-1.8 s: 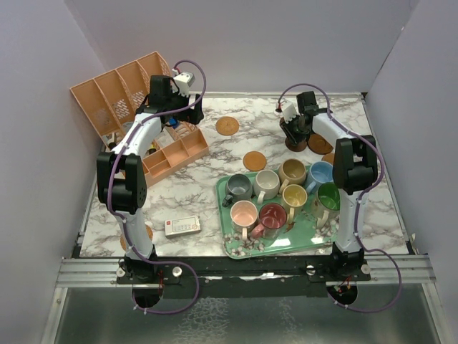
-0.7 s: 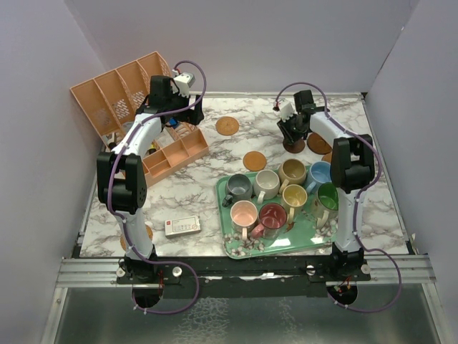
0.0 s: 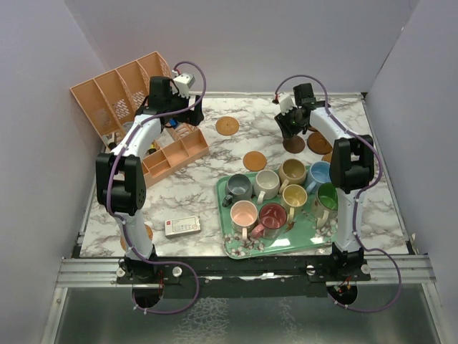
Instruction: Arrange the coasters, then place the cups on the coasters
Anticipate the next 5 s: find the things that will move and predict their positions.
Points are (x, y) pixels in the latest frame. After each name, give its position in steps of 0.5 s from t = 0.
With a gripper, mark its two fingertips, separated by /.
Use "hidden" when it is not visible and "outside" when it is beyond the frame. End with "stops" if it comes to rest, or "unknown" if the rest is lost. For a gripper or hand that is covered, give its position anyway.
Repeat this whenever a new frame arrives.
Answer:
light wooden coaster: (255, 161) (255, 161) (255, 161) (258, 152) (264, 137) (267, 129) (267, 126) stops
robot's left gripper: (183, 110)/(203, 117) (180, 110)/(200, 118) (176, 113)/(197, 122) (176, 113)/(197, 123) (176, 114)/(197, 123) (177, 115)/(197, 124) (177, 115)/(197, 124) (177, 115)/(197, 124) (177, 115)/(197, 124) (168, 128)/(186, 144) (147, 180)/(161, 200)
robot's right gripper: (283, 137)/(290, 131) (263, 146)/(273, 135) (253, 161)/(260, 150) (258, 145)/(263, 139) (268, 127)/(274, 123) (270, 121)/(276, 117) (269, 119)/(275, 115) (267, 117)/(273, 113) (266, 119)/(275, 113) (265, 110)/(278, 101) (263, 139)/(274, 129)

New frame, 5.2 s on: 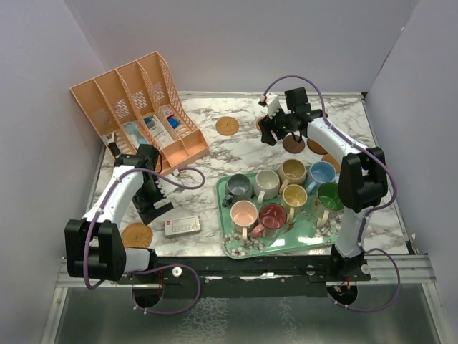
woven rattan coaster: (137, 236) (137, 236) (138, 234) (162, 206) (166, 204) stops
robot's left gripper: (138, 202)/(148, 223) (136, 216)/(143, 238) (139, 211)/(149, 232) (164, 183)/(175, 198) (188, 164)/(199, 178) (172, 159)/(183, 173) (166, 176)/(176, 191) (173, 166)/(183, 183) (179, 168)/(188, 185) (176, 176)/(185, 194) (171, 185)/(179, 203)
robot's right gripper: (262, 141)/(272, 130) (262, 141)/(272, 130) (263, 137)/(273, 127) (261, 140)/(270, 130) (258, 150)/(266, 140) (257, 155)/(263, 144) (242, 164)/(247, 152) (240, 165)/(245, 154) (249, 160)/(255, 150) (268, 159)/(274, 149) (269, 161)/(274, 153)

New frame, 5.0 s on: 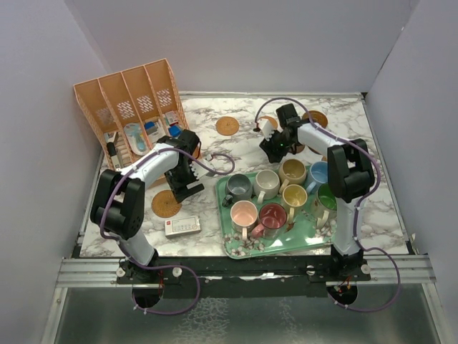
woven rattan coaster: (166, 204) (166, 204) (177, 195) (188, 186) (199, 178) stops
robot's left gripper: (172, 185)/(180, 202) (166, 191)/(175, 207) (169, 190)/(177, 204) (186, 175)/(194, 189) (199, 162)/(209, 175) (199, 152)/(210, 168) (194, 153)/(205, 172) (194, 156)/(204, 174) (196, 151)/(206, 168) (197, 144)/(209, 160) (198, 154)/(211, 168)
robot's right gripper: (270, 162)/(274, 154) (263, 151)/(269, 143) (273, 136)/(282, 128) (283, 132)/(292, 125) (284, 135)/(293, 128) (288, 144)/(298, 137) (284, 143)/(294, 134) (284, 140)/(293, 131) (324, 154)/(335, 148) (330, 159)/(341, 154) (318, 158)/(328, 152)

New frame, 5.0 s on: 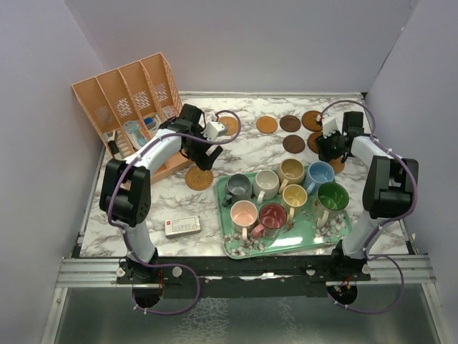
blue mug: (319, 176) (319, 177) (320, 178) (321, 181) (322, 182) (322, 182) (322, 182) (324, 186) (328, 194) stops
green-lined mug: (330, 202) (330, 202) (331, 204) (332, 207) (333, 209) (333, 209) (333, 209) (334, 213) (336, 223) stops
robot's right gripper: (319, 158)/(328, 152) (308, 157)/(317, 151) (308, 163)/(315, 155) (310, 164)/(316, 155) (308, 163)/(314, 156) (307, 164)/(312, 157) (308, 165)/(311, 158) (310, 167)/(312, 159) (310, 174)/(312, 168) stops

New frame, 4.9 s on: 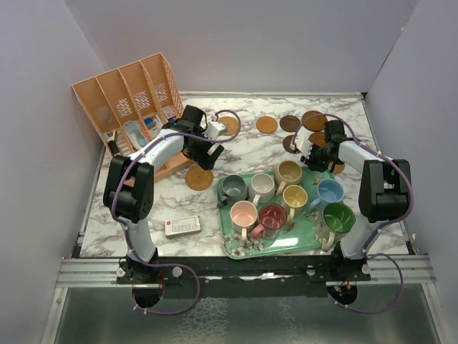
green floral tray: (283, 212) (283, 212) (283, 212) (283, 212) (283, 212) (283, 212) (283, 212) (283, 211) (276, 206) (270, 202) (270, 202)
gray mug: (233, 190) (233, 190) (233, 190) (233, 190) (233, 190) (233, 190) (233, 190) (232, 189) (227, 184) (222, 178) (222, 178)
white mug: (262, 188) (262, 188) (262, 188) (262, 188) (262, 188) (262, 188) (262, 188) (261, 188) (255, 182) (250, 178) (250, 178)
tan mug: (288, 176) (288, 176) (288, 176) (288, 176) (288, 176) (288, 176) (288, 176) (287, 175) (281, 170) (275, 166) (275, 166)
yellow mug: (294, 201) (294, 201) (294, 201) (294, 201) (294, 201) (294, 201) (294, 201) (293, 200) (286, 195) (278, 191) (278, 191)
pink mug: (244, 217) (244, 217) (244, 217) (244, 217) (244, 217) (244, 217) (244, 217) (243, 216) (235, 210) (228, 205) (228, 205)
dark red mug: (270, 220) (270, 220) (270, 220) (270, 220) (270, 220) (270, 220) (270, 220) (269, 219) (261, 214) (253, 209) (253, 209)
blue mug: (328, 194) (328, 194) (328, 194) (328, 194) (328, 194) (328, 194) (328, 194) (327, 194) (320, 190) (313, 186) (313, 186)
green-lined mug: (336, 223) (336, 223) (336, 223) (336, 223) (336, 223) (336, 223) (336, 223) (335, 222) (326, 218) (318, 214) (318, 214)
robot's left gripper: (199, 155)/(213, 168) (197, 156)/(211, 171) (198, 153)/(210, 170) (204, 176)/(212, 194) (207, 169)/(217, 184) (208, 170)/(219, 182) (210, 169)/(220, 180) (210, 170)/(219, 180) (202, 161)/(210, 170) stops
robot's right gripper: (310, 173)/(311, 169) (309, 170)/(311, 166) (305, 177)/(310, 171) (302, 169)/(309, 164) (304, 168)/(311, 164) (305, 172)/(312, 168) (307, 173)/(315, 168) (313, 173)/(321, 169) (322, 171)/(331, 168) (324, 167)/(333, 165) (308, 148)/(314, 146)

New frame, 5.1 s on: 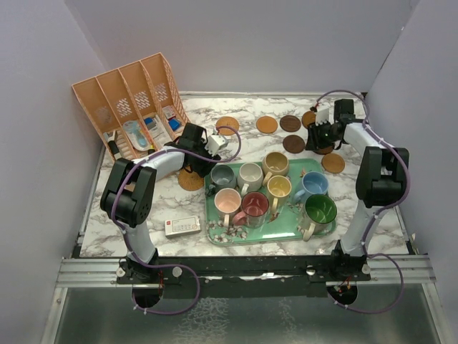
green floral tray: (270, 202) (270, 202) (270, 202) (270, 202) (270, 202) (270, 202) (270, 202) (268, 206) (267, 212) (266, 216) (266, 218)
gray mug: (222, 178) (222, 178) (222, 179) (223, 180) (223, 180) (223, 180) (223, 180) (222, 182) (221, 187) (221, 191) (221, 193)
white mug: (250, 178) (250, 178) (250, 178) (250, 178) (250, 178) (250, 178) (250, 178) (250, 181) (250, 187) (250, 191) (250, 193)
tan mug: (275, 166) (275, 166) (275, 166) (275, 166) (275, 166) (275, 166) (275, 166) (276, 171) (276, 177) (276, 181) (276, 183)
yellow mug: (278, 191) (278, 191) (278, 191) (278, 191) (278, 191) (278, 191) (278, 191) (278, 196) (277, 204) (277, 209) (277, 210)
pink mug: (228, 205) (228, 205) (228, 205) (228, 205) (228, 205) (228, 205) (228, 205) (225, 208) (224, 213) (223, 217) (223, 219)
dark red mug: (253, 209) (253, 209) (253, 209) (253, 209) (253, 209) (253, 209) (253, 209) (250, 214) (249, 221) (248, 225) (248, 226)
blue mug: (313, 186) (313, 186) (313, 186) (313, 186) (313, 186) (313, 186) (313, 186) (313, 193) (313, 202) (313, 206) (313, 207)
green-lined mug: (318, 214) (318, 214) (318, 214) (318, 214) (318, 214) (318, 214) (318, 214) (318, 221) (316, 231) (316, 236) (316, 238)
robot's left gripper: (200, 162)/(208, 172) (200, 163)/(208, 172) (201, 165)/(209, 175) (201, 165)/(209, 175) (202, 158)/(208, 167) (205, 164)/(210, 171) (207, 172)/(210, 175) (208, 174)/(210, 176) (208, 178)/(210, 180) (208, 182)/(209, 185) (207, 178)/(209, 181)
robot's right gripper: (305, 149)/(311, 146) (303, 157)/(306, 155) (307, 158)/(310, 156) (304, 157)/(309, 154) (302, 155)/(312, 149) (302, 162)/(306, 157) (303, 163)/(305, 160) (305, 169)/(307, 166) (307, 175)/(309, 173) (307, 180)/(310, 177) (314, 161)/(320, 157)

